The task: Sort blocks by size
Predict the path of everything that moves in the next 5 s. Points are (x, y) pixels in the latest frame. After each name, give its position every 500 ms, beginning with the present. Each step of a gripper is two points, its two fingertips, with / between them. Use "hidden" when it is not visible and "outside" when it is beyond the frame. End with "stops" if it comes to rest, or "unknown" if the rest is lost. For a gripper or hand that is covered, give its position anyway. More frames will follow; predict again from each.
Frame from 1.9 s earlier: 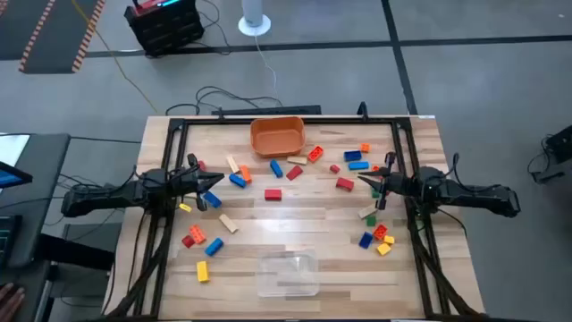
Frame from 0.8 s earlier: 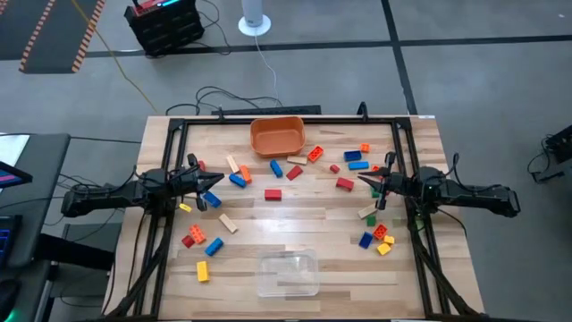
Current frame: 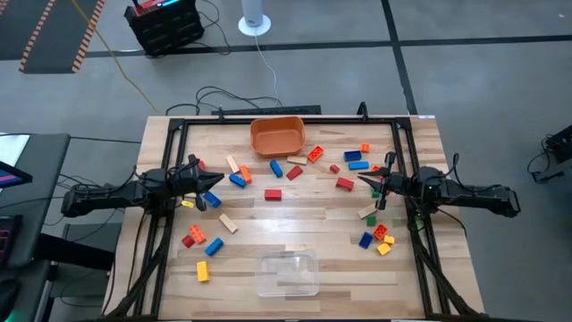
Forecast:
red arch block: (345, 184) (345, 184) (345, 184) (345, 184) (345, 184) (344, 184) (332, 181) (309, 210) (295, 250) (290, 267) (286, 275)
robot's left gripper: (224, 176)/(224, 177) (223, 171)/(223, 172) (221, 167)/(221, 168) (225, 158)/(226, 158) (230, 150)/(234, 157) (233, 159)/(238, 169) (234, 160)/(239, 170) (234, 161)/(239, 171) (239, 174)/(243, 184) (247, 181)/(250, 191) (264, 189)/(266, 200)
robot's right gripper: (358, 177)/(359, 173) (359, 174)/(359, 171) (359, 171)/(360, 168) (345, 169)/(347, 165) (340, 181)/(345, 167) (343, 190)/(348, 177) (331, 183)/(333, 177) (301, 214)/(298, 206) (296, 269)/(292, 260) (294, 261)/(288, 247) (302, 225)/(298, 211)

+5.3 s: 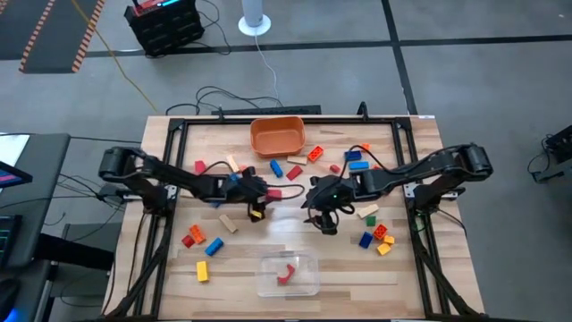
red rectangular block: (273, 195) (273, 195) (273, 205) (275, 237) (281, 260) stops
blue block: (237, 181) hidden hidden (237, 181) (237, 181) (237, 181) (237, 181) (237, 181) hidden hidden (281, 241)
robot's left gripper: (271, 186)/(274, 200) (272, 188)/(275, 199) (273, 192)/(274, 199) (275, 239)/(274, 247) (286, 260)/(283, 268) (286, 254)/(282, 269) (244, 186)/(244, 200) (237, 170)/(237, 183) (234, 180)/(234, 188) (247, 194)/(247, 199) (280, 244)/(279, 250)
robot's right gripper: (305, 221)/(302, 207) (306, 226)/(303, 212) (313, 224)/(312, 209) (320, 216)/(320, 201) (327, 212)/(328, 197) (328, 210)/(330, 196) (324, 215)/(325, 201) (323, 219)/(324, 205) stops

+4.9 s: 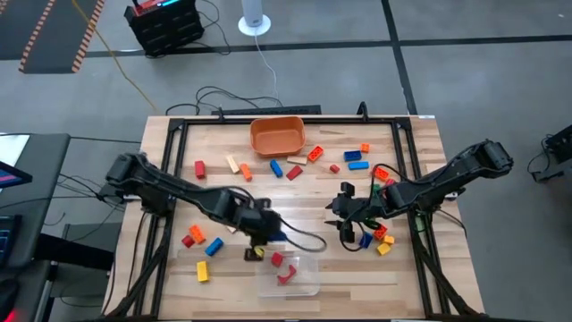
blue block: (277, 236) (296, 261) (307, 260) stops
blue block: (276, 168) (276, 168) (276, 168) hidden hidden hidden hidden hidden (292, 257) (296, 257) (299, 256)
robot's left gripper: (275, 235)/(275, 241) (287, 253)/(284, 266) (280, 193)/(275, 207) (282, 163)/(276, 175) (279, 167)/(273, 177) (275, 167)/(273, 171) (292, 211)/(290, 216) (297, 248)/(296, 255) (289, 248)/(287, 261) (228, 219)/(226, 233) (215, 235)/(221, 246)

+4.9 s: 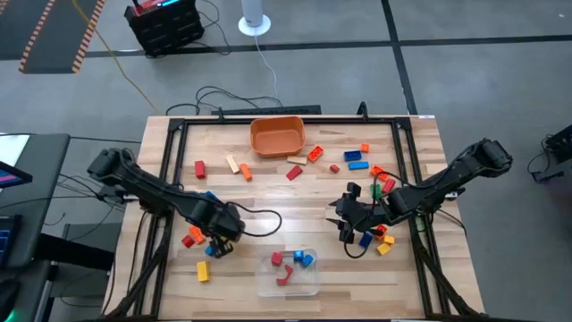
blue block: (214, 247) (213, 247) (212, 246) (212, 246) hidden hidden hidden (270, 281) (271, 288) stops
robot's left gripper: (215, 230)/(221, 241) (212, 236)/(219, 247) (207, 238)/(214, 248) (206, 239)/(214, 249) (211, 244)/(213, 248) (235, 245)/(237, 250) (279, 259)/(280, 264) (256, 260)/(256, 276) (212, 255)/(217, 269) (208, 276)/(202, 291) (205, 270)/(193, 279)

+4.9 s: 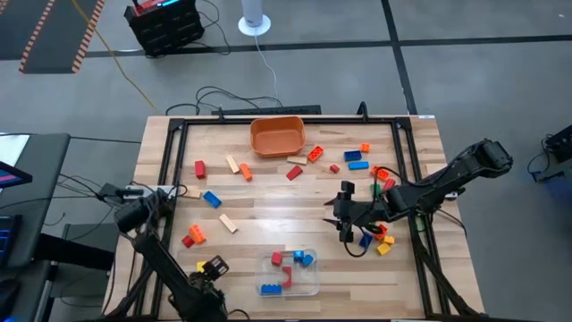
yellow block: (203, 271) (201, 271) hidden hidden (276, 277) (277, 278) (268, 278) stops
robot's left gripper: (204, 270)/(193, 280) (205, 266)/(192, 273) (202, 266)/(195, 270) (236, 255)/(232, 261) (285, 265)/(283, 274) (248, 246)/(249, 271) (199, 238)/(206, 256) (177, 235)/(192, 243) (179, 236)/(191, 248) (185, 242)/(190, 248) (196, 243)/(199, 247)
robot's right gripper: (323, 220)/(324, 205) (324, 222)/(325, 207) (324, 222)/(325, 207) (324, 221)/(326, 206) (327, 229)/(328, 214) stops

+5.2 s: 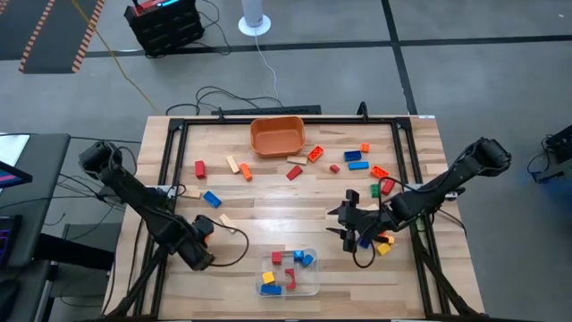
small red block: hidden hidden hidden hidden hidden hidden hidden (267, 145) (270, 138) (275, 136) hidden
orange studded block: (203, 234) hidden hidden hidden hidden (206, 219) stops
robot's left gripper: (200, 246)/(202, 249) (186, 248)/(188, 254) (188, 238)/(191, 252) (198, 235)/(196, 249) (203, 239)/(200, 250) (215, 240)/(214, 248) (250, 226)/(251, 234) (266, 154)/(268, 160) (270, 135)/(273, 142) (260, 144)/(263, 158) (254, 161)/(247, 173)
robot's right gripper: (327, 229)/(328, 214) (327, 229)/(328, 214) (327, 229)/(328, 214) (327, 230)/(328, 215) (327, 230)/(328, 215) (326, 227)/(328, 212) (327, 228)/(328, 213) (322, 217)/(324, 202) (319, 208)/(322, 194) stops

